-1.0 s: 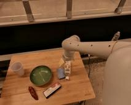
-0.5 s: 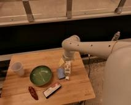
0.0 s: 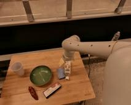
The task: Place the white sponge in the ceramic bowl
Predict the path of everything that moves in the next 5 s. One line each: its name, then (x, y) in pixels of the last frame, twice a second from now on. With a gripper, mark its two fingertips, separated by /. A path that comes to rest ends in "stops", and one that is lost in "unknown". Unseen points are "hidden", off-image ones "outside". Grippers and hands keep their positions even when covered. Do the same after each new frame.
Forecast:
white-labelled plastic bottle: (68, 69) (68, 69) (68, 69) (68, 69) (68, 69) (68, 69) (68, 69) (68, 69) (68, 69) (70, 69) (71, 70)
robot's right gripper: (71, 62)/(60, 68) (71, 62)/(60, 68) (71, 62)/(60, 68) (65, 63)/(54, 71) (61, 65)/(51, 74) (64, 67)/(54, 75) (64, 68)/(54, 76) (62, 68)/(52, 77) (62, 70)/(52, 77) (64, 70)/(54, 77) (66, 70)/(55, 77)

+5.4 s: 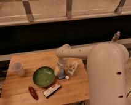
pale blue-white sponge: (61, 74) (61, 74) (61, 74) (61, 74) (62, 72) (62, 71) (60, 70) (57, 70) (52, 70) (47, 72) (47, 72)
robot's right gripper: (66, 70)/(56, 76) (67, 70)/(56, 76) (67, 70)/(57, 76) (66, 71)/(57, 77) (63, 74)/(59, 76) (62, 73)/(62, 74) (63, 71)/(62, 72) (58, 71)/(57, 72) (52, 73)/(52, 73) (48, 74)/(47, 75) (50, 72)/(44, 79)

